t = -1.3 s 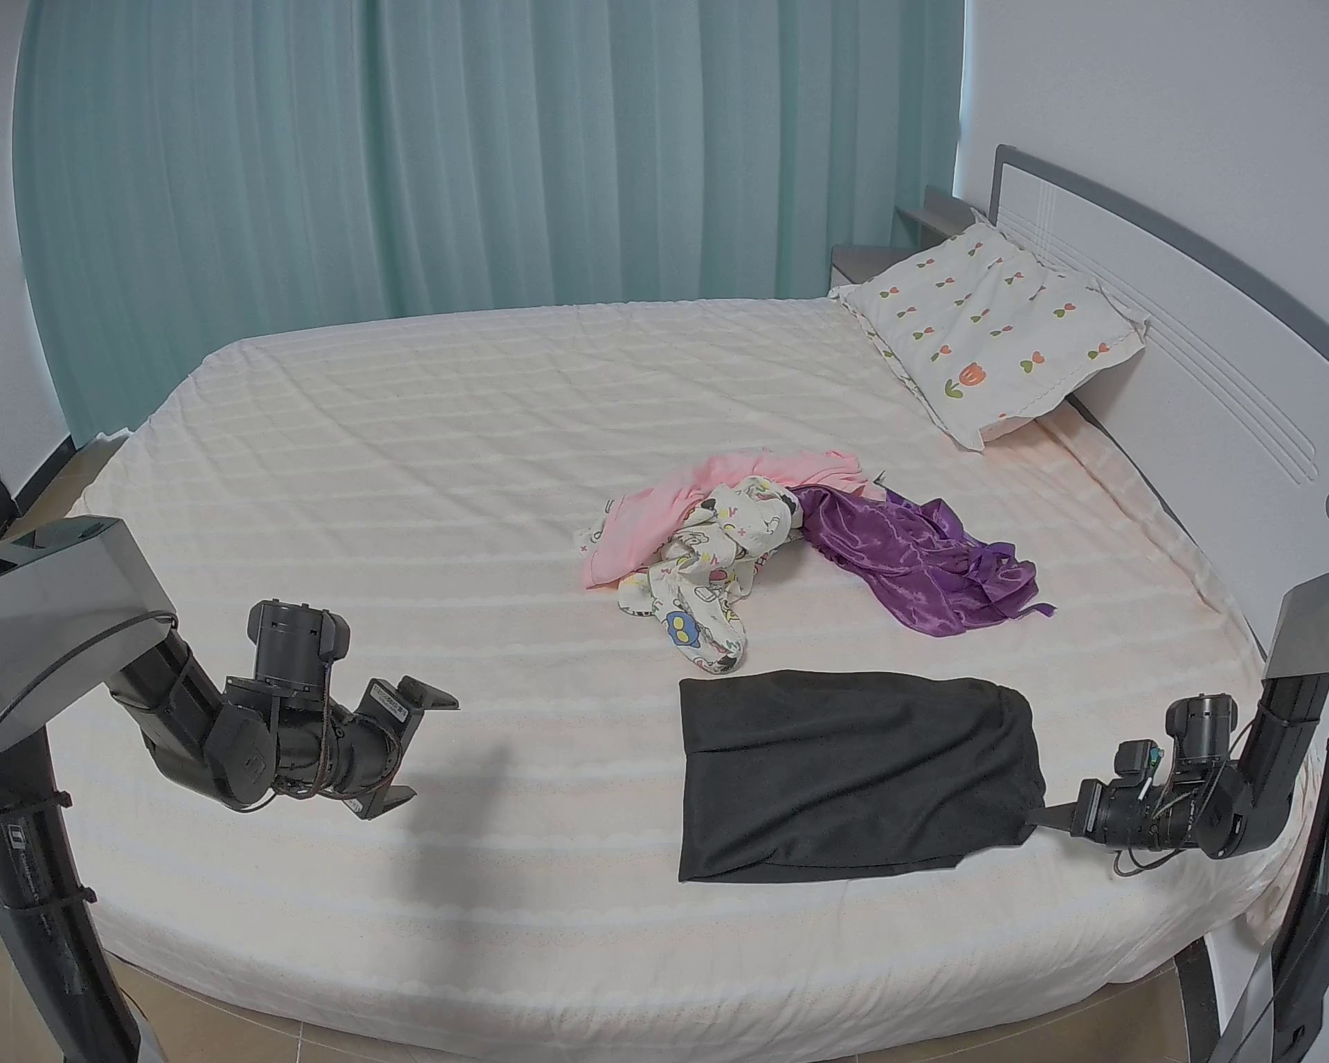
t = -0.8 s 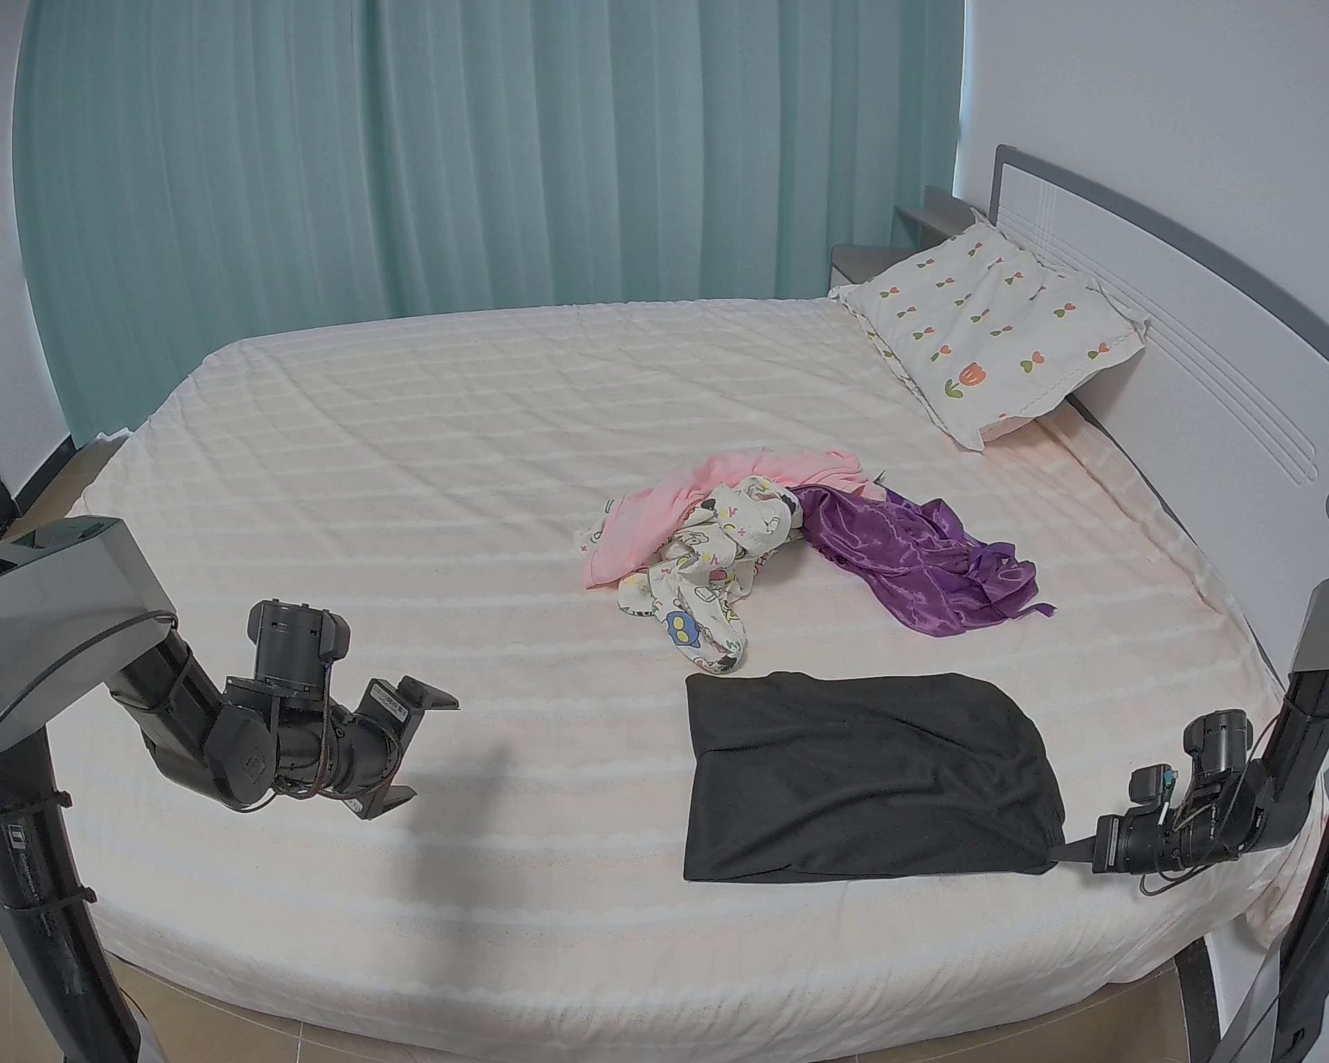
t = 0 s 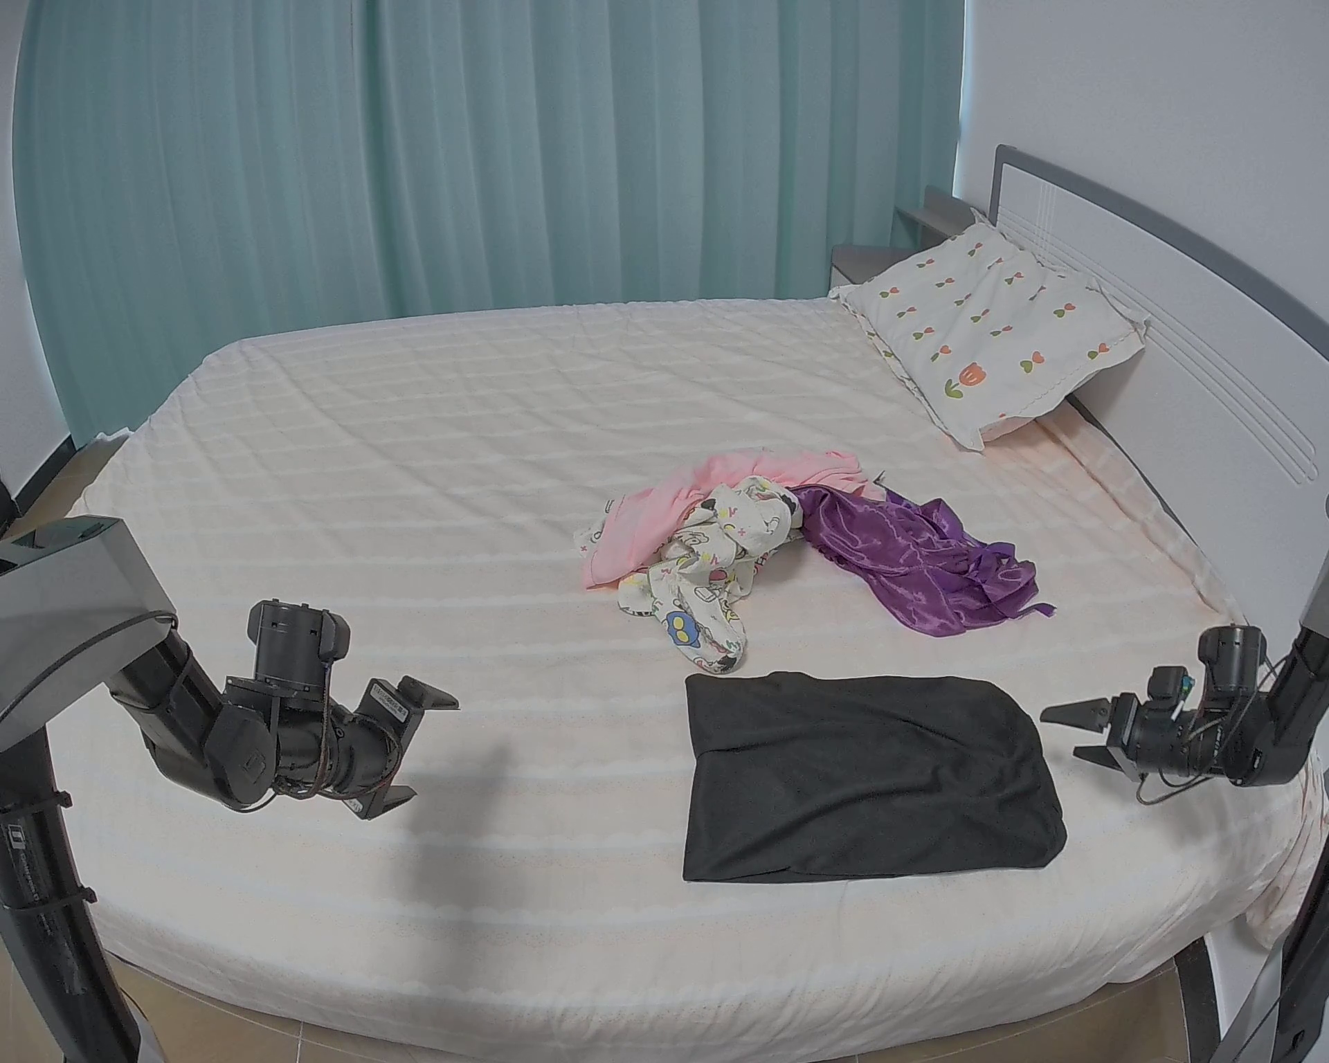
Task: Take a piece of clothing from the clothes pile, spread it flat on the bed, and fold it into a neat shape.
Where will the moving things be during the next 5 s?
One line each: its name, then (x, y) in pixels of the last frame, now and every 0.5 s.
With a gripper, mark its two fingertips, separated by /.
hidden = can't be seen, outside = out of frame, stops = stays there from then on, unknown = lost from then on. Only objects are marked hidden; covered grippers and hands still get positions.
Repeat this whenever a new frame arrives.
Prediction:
robot's left gripper: (413, 790)/(454, 705) (412, 790)/(454, 706) (413, 791)/(456, 707) (413, 792)/(455, 709) (411, 792)/(453, 709) (331, 704)/(382, 613) (144, 700)/(190, 612) outside/(36, 756) outside/(44, 845) (36, 867)/(125, 909) (65, 875)/(161, 941)
robot's right gripper: (1044, 718)/(1076, 753) (988, 694)/(1009, 719) (999, 680)/(1002, 684) (997, 662)/(1027, 705) (1053, 635)/(1081, 682) (1144, 585)/(1169, 637) (1197, 715)/(1223, 748) (1219, 952)/(1252, 894) (1287, 864)/outside (1281, 863)/outside (1251, 893)/(1323, 845)

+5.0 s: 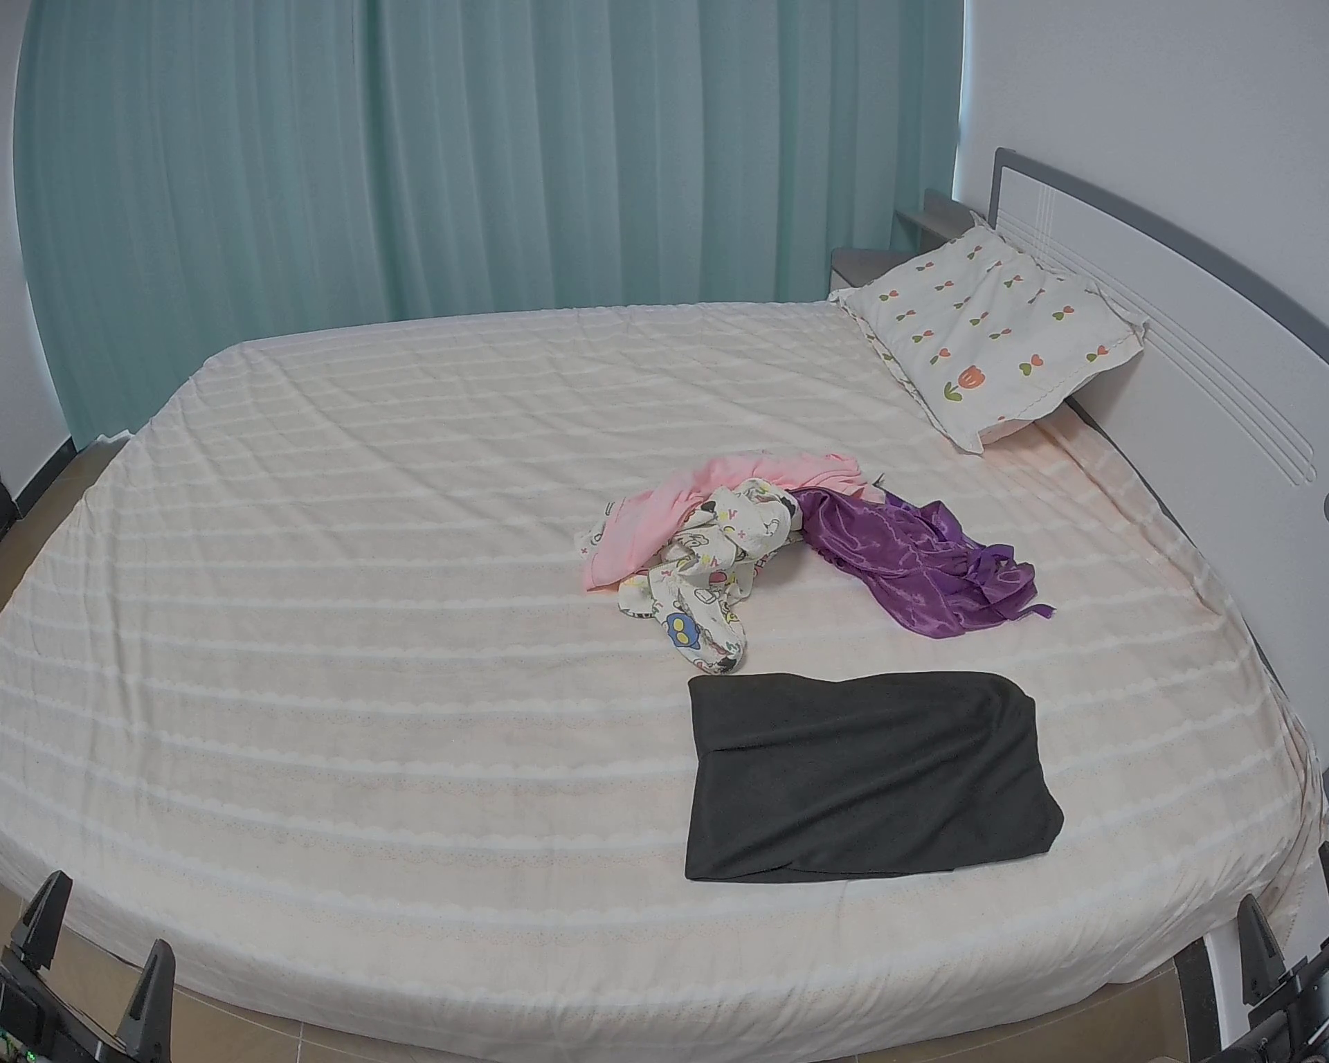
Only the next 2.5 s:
robot's left gripper: (65, 875)/(161, 941) (41, 869)/(132, 914) (34, 870)/(118, 903) (63, 887)/(157, 935) stops

